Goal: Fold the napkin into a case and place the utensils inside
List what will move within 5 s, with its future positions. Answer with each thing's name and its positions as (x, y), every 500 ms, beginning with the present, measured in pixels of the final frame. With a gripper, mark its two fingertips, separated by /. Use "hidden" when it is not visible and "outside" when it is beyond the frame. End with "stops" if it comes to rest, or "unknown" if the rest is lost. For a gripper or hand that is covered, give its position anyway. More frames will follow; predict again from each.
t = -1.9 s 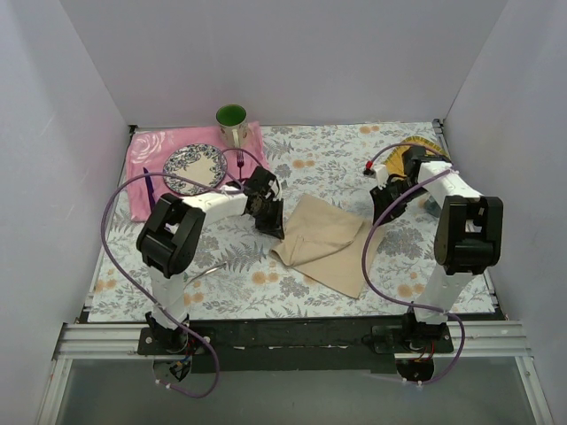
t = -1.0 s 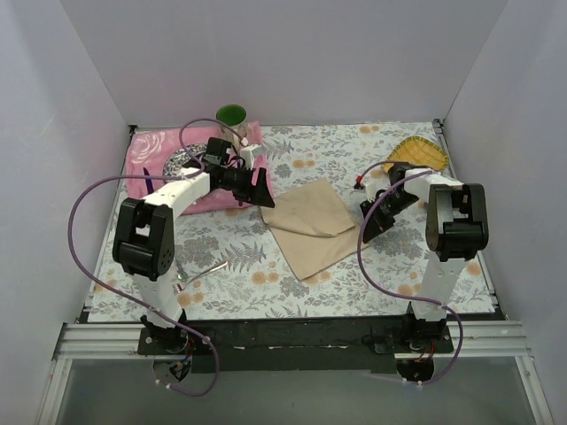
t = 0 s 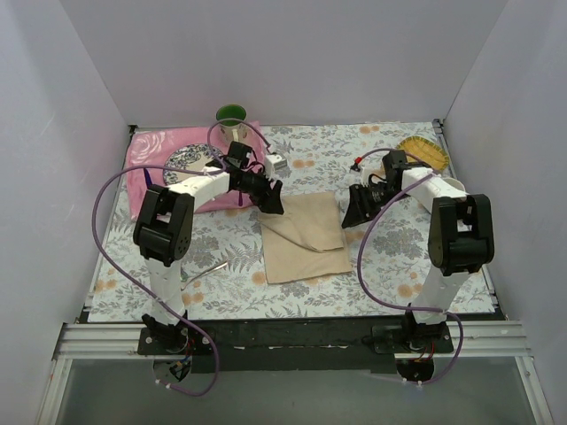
robot's left gripper: (276, 203)/(283, 212) (277, 208)/(285, 218) (281, 213)/(288, 222) (285, 220)/(288, 224) (277, 233)/(279, 241) (269, 239)/(271, 253) (265, 241)/(266, 255) (273, 242)/(273, 255) (274, 246)/(273, 259) (273, 250)/(272, 259) (273, 252)/(273, 254)
robot's right gripper: (342, 226)/(348, 225) (338, 235)/(346, 234) (338, 236)/(344, 236) (338, 240)/(343, 240) (340, 242)/(342, 242) (340, 241)/(343, 241) (341, 242)/(345, 242) (339, 241)/(345, 242) (336, 243)/(341, 243) stops

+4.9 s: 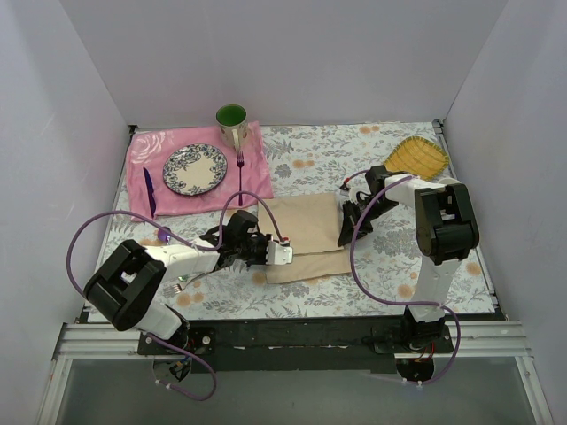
robot's left gripper: (273, 253)/(273, 255) (273, 250)/(273, 252) (278, 249)/(278, 251) (280, 264)/(280, 266) (279, 272)/(279, 274) (279, 277)/(279, 278) (281, 268)/(281, 270) (281, 265)/(281, 267) (279, 272)/(278, 278) (277, 207)/(292, 231) (277, 203)/(290, 192)
robot's right gripper: (339, 244)/(339, 244) (338, 242)/(338, 242) (342, 244)/(342, 244) (348, 252)/(348, 252) (347, 258)/(347, 258) (346, 263)/(346, 263) (346, 251)/(346, 251) (348, 252)/(348, 252) (346, 260)/(349, 260) (339, 195)/(352, 190) (312, 193)/(323, 198)

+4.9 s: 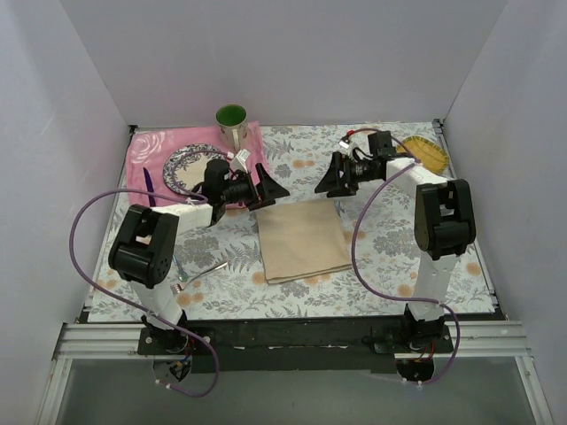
robot's left gripper: (275, 201)/(289, 192) (278, 208)/(290, 193) (271, 211)/(281, 194) (273, 211)/(282, 194) (270, 216)/(278, 197) stops
robot's right gripper: (315, 190)/(326, 195) (294, 197)/(306, 204) (300, 199)/(310, 207) (296, 192)/(304, 202) (279, 192)/(286, 205) (294, 191)/(301, 202) (314, 187)/(321, 197) (306, 211)/(314, 222) (319, 215)/(326, 226) (309, 227)/(315, 235) (317, 242)/(323, 251)

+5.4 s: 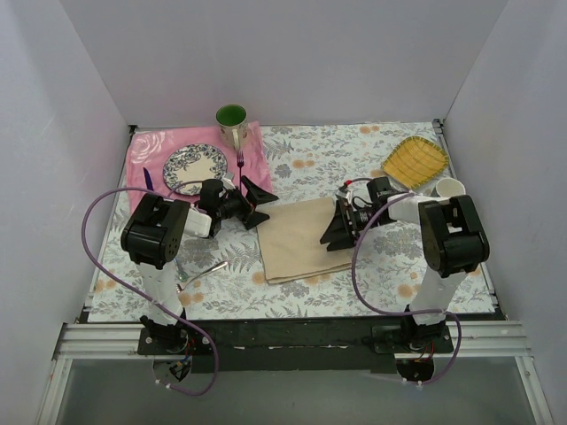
robot's left gripper: (267, 216)/(277, 197) (267, 216)/(277, 197) (267, 216)/(277, 197) (271, 203)/(280, 186) (278, 205)/(287, 187) (274, 212)/(284, 193) (289, 182)/(292, 180) (310, 211)/(311, 210) (305, 212)/(306, 212) stops
robot's right gripper: (319, 241)/(326, 248) (311, 259)/(319, 266) (318, 261)/(323, 267) (309, 217)/(315, 220) (298, 190)/(308, 200) (302, 195)/(311, 204) (313, 192)/(314, 192) (316, 207)/(316, 207) (330, 209)/(330, 209) (327, 206)/(338, 200) (331, 202)/(333, 201)

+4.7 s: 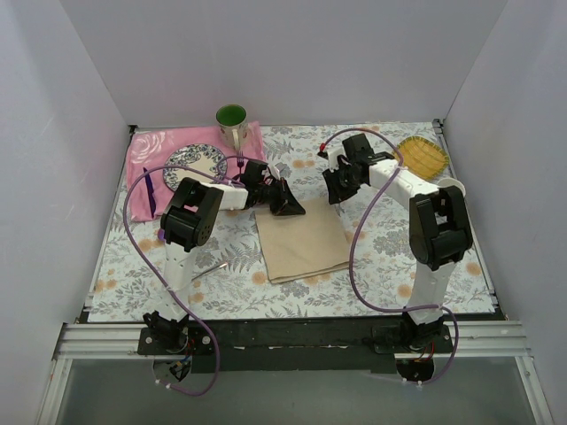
robot's left gripper: (304, 213)/(305, 212) (304, 213)/(305, 212) (304, 212)/(305, 212) (276, 198)/(283, 204) (270, 268)/(269, 277) (274, 272)/(272, 280) (273, 276)/(270, 284) (272, 278)/(271, 280) (284, 291)/(284, 293) (293, 266)/(293, 268) (303, 231)/(303, 233)
robot's right gripper: (331, 202)/(335, 200) (330, 205)/(333, 204) (330, 206)/(336, 202) (327, 238)/(329, 236) (331, 246)/(333, 244) (324, 232)/(326, 230) (324, 233)/(326, 231) (322, 232)/(325, 230) (318, 232)/(321, 230) (320, 229)/(325, 226) (333, 216)/(342, 212)

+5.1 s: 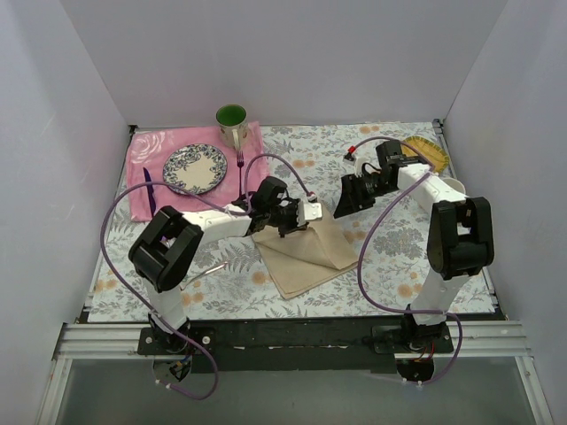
robot's left gripper: (306, 227)/(306, 229) (308, 212)/(308, 213) (310, 206)/(311, 207) (310, 207)/(311, 208) (312, 204)/(312, 206) (312, 204)/(312, 205) (284, 177)/(292, 183) (292, 221)/(298, 218) (287, 231)/(293, 224) stops
robot's right gripper: (334, 216)/(342, 213) (337, 221)/(342, 220) (336, 227)/(339, 226) (331, 235)/(334, 235) (329, 237)/(331, 237) (330, 242)/(332, 242) (331, 245)/(333, 245) (331, 245)/(333, 245) (329, 246)/(333, 245) (299, 235)/(307, 235) (297, 243)/(304, 248)

